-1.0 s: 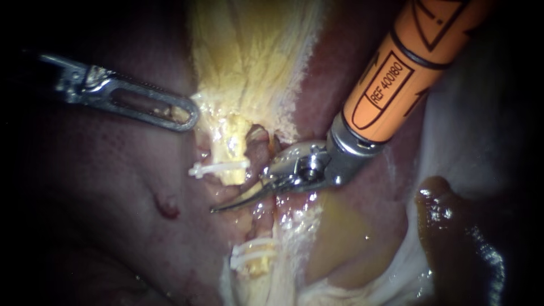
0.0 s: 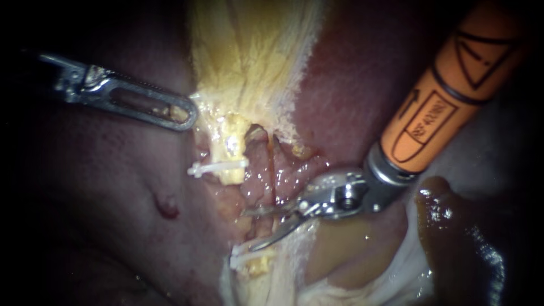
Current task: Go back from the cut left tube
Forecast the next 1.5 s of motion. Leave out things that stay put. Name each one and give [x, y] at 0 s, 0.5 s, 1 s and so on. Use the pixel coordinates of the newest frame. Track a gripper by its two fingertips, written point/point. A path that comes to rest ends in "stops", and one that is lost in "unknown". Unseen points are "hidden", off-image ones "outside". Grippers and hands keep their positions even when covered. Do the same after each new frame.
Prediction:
yellow gallbladder with clipped duct: [249, 75] [249, 75] [254, 76] [261, 77]
left gripper: [197, 113]/[195, 120] [197, 111]/[195, 118] [206, 114]/[203, 121] [230, 120]/[227, 127]
right gripper: [243, 212]/[251, 249] [308, 164]/[314, 213] [328, 156]/[333, 206] [329, 156]/[334, 206]

